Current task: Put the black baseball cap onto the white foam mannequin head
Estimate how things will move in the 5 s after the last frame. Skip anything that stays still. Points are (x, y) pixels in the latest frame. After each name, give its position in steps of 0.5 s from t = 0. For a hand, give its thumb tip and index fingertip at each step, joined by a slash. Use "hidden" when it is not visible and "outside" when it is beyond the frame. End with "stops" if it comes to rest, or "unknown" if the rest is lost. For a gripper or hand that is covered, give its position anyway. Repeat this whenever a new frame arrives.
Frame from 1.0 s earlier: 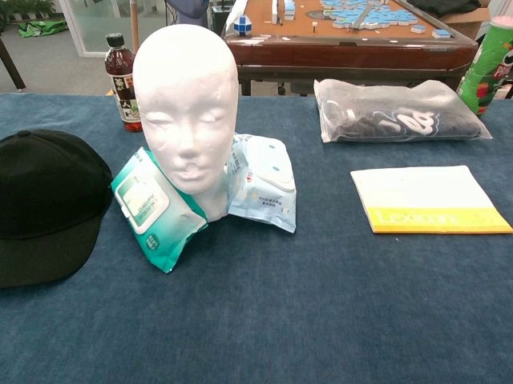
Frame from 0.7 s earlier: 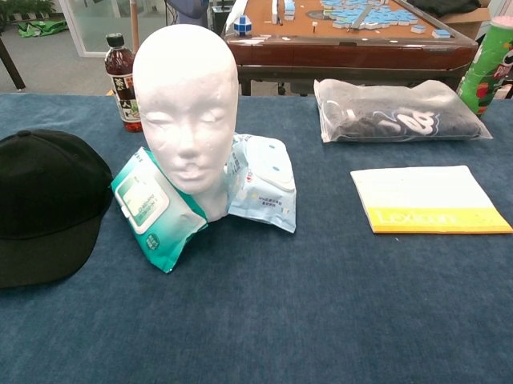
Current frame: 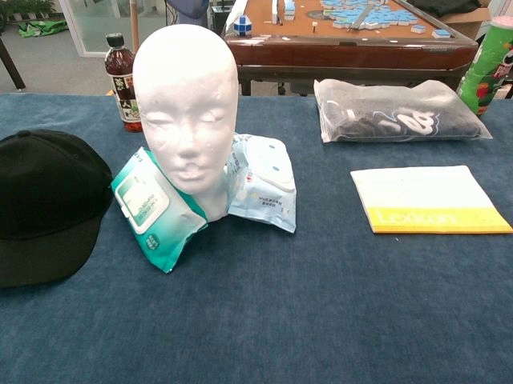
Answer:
black baseball cap: (45, 205) (45, 205) (45, 205) (45, 205) (45, 205) (45, 205) (50, 188) (55, 169) (59, 156) (59, 150) (54, 133)
five-fingered robot hand: outside outside outside (0, 286)/(2, 250) (0, 286)/(2, 253) (0, 284)/(2, 260) (0, 259)/(2, 233) (3, 235)/(6, 198) (8, 211)/(8, 189) (8, 199)/(6, 188) outside

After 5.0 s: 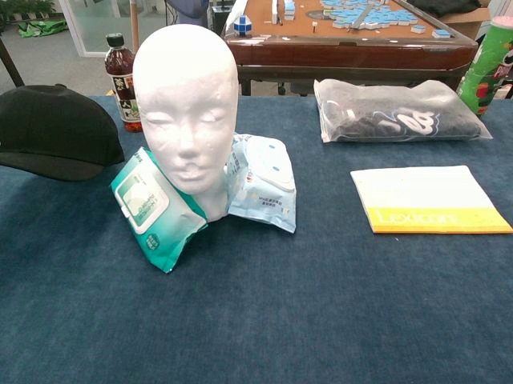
black baseball cap: (54, 133) (48, 120) (46, 121) (50, 66) (76, 36) (141, 19) (173, 30) (166, 57) (166, 70) (171, 68) (171, 68)
five-fingered robot hand: outside outside outside outside outside outside outside (83, 54)/(83, 39) (83, 85)/(84, 55) (88, 118)/(95, 52) (18, 151)/(34, 33)

